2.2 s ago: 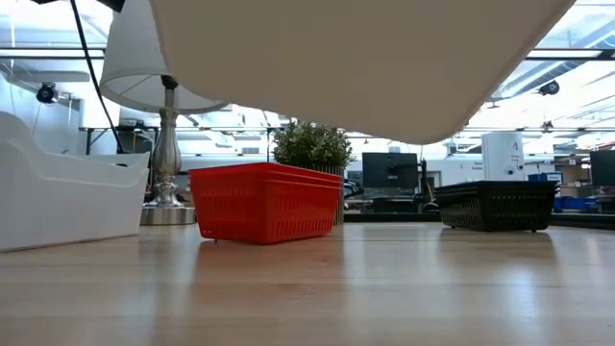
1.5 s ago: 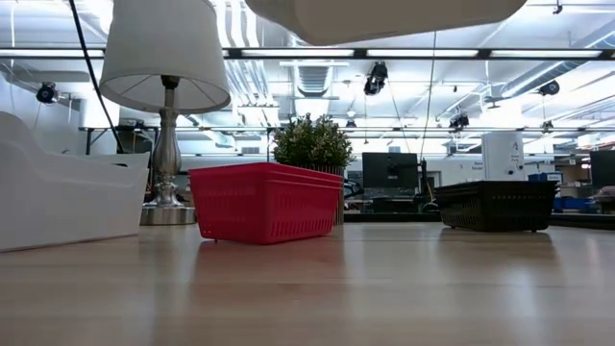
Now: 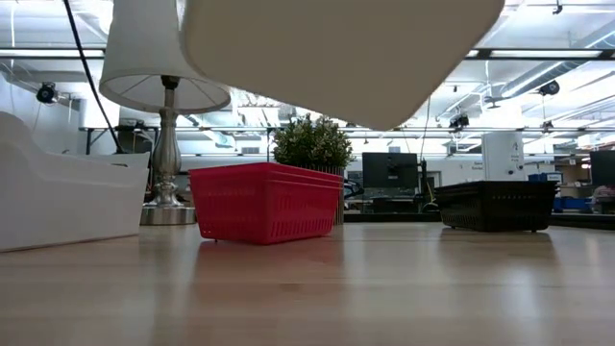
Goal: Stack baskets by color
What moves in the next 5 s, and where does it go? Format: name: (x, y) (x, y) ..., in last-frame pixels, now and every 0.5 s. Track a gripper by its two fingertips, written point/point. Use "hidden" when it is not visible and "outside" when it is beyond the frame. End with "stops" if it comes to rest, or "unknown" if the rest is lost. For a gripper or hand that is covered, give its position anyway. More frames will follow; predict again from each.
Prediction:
white plastic basket: (336, 40) (229, 37) (118, 50) (73, 70) (66, 88) (60, 106) (55, 127) (52, 144) (51, 155) (50, 161) (50, 161)
nested white plastic baskets: (65, 190) (65, 190) (65, 190) (63, 191) (59, 192) (56, 193) stops
robot's left gripper: outside outside outside (15, 31)/(15, 30) outside outside outside outside (46, 57)/(44, 56) (73, 101)/(73, 101) (122, 40)/(122, 40)
robot's right gripper: outside outside outside outside outside outside outside outside outside (437, 12)/(430, 15) (409, 65)/(409, 65)

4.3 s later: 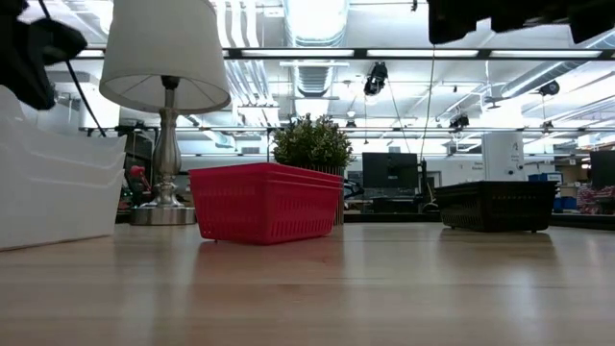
robot's left gripper: (47, 102)/(47, 102) (115, 51)/(115, 51) (133, 70)/(133, 70) (126, 90)/(126, 90) (128, 81)/(128, 81) (131, 85)/(131, 85) stops
robot's right gripper: outside/(430, 1) (415, 41)/(415, 41) (420, 79)/(420, 79) (449, 96)/(449, 96) (464, 107)/(464, 107) (474, 93)/(474, 93) (474, 104)/(474, 104) (471, 118)/(471, 118) (469, 113)/(469, 113) (473, 106)/(473, 106) (471, 105)/(471, 105)

